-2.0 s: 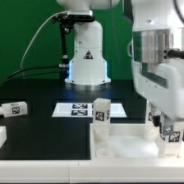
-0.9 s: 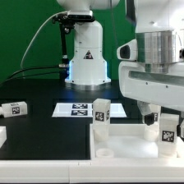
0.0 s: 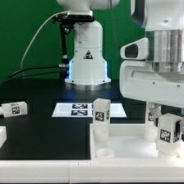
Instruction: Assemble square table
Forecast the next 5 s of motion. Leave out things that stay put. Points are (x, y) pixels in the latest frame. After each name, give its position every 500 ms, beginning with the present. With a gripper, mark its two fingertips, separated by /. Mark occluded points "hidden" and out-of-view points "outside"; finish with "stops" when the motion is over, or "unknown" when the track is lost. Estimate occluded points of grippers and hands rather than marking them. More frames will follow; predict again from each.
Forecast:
gripper: (164, 127)/(178, 131) (168, 127)/(172, 132) (165, 126)/(178, 135) (156, 128)/outside (151, 129)/outside (159, 130)/(175, 132) (164, 128)/(167, 132) (161, 127)/(171, 134) (153, 127)/outside (152, 129)/outside (161, 130)/(177, 132)

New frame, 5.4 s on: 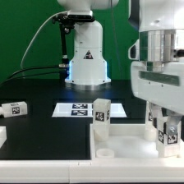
white table leg: (169, 138) (169, 138) (169, 138) (169, 138) (171, 138) (170, 138) (169, 138) (169, 138) (169, 138) (169, 138) (161, 138)
white square tabletop: (135, 144) (135, 144) (135, 144) (135, 144) (135, 144) (135, 144) (135, 144) (135, 144) (134, 144) (134, 144) (127, 143)
gripper: (160, 128)/(170, 133) (160, 126)/(168, 134) (155, 124)/outside (154, 129)/outside (164, 131)/(181, 133) (164, 130)/(178, 133) (167, 130)/(172, 134) (159, 127)/outside (153, 128)/outside (158, 132)/(181, 133) (152, 131)/(169, 133)

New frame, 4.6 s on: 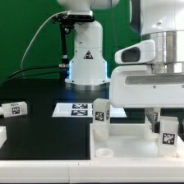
white table leg: (168, 138) (159, 137) (153, 137) stops
white square tabletop: (134, 144) (126, 143) (122, 143) stops
gripper: (160, 132)/(178, 133) (149, 130)/(164, 133) (144, 129)/(163, 133) (132, 110)/(168, 114) (122, 109)/(160, 113) (94, 105)/(132, 108) (55, 106)/(90, 106) (47, 108)/(80, 105) (22, 105)/(49, 99) (22, 108)/(44, 100) (22, 109)/(35, 98)

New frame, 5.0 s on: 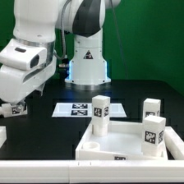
gripper: (22, 109)/(35, 98) (13, 107)/(23, 96) (8, 108)/(19, 96) outside/(6, 97) outside/(0, 101) outside (2, 97)/(3, 96) outside/(7, 93) (1, 111)/(11, 99) outside/(7, 100) outside/(4, 102)

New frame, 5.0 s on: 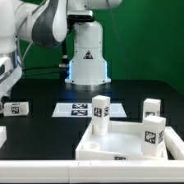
white table leg: (14, 109) (15, 109) (18, 108) (18, 108) (18, 108) (18, 108) (19, 108) (23, 108) (29, 110) (27, 111) (39, 114)
gripper: outside/(4, 102) (3, 106)/(7, 102) (18, 105)/(18, 105) (16, 104)/(18, 102) (13, 106)/(23, 98) (10, 108)/(21, 98) (7, 111)/(19, 101) (11, 108)/(16, 104) (18, 109)/(26, 107) (15, 109)/(25, 106) (31, 111)/(42, 110)

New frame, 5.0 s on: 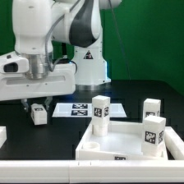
white table leg: (39, 114) (46, 118) (46, 118) (46, 118) (46, 118) (46, 118) (46, 118) (46, 118) (45, 117) (42, 97) (41, 96)
gripper: (31, 111)/(42, 110) (40, 114)/(51, 114) (33, 115)/(57, 114) (38, 108)/(63, 109) (35, 102)/(61, 102) (33, 104)/(60, 103) (31, 113)/(56, 114) (34, 115)/(58, 117) (40, 116)/(51, 117) (36, 94)/(48, 94) (34, 93)/(47, 93)

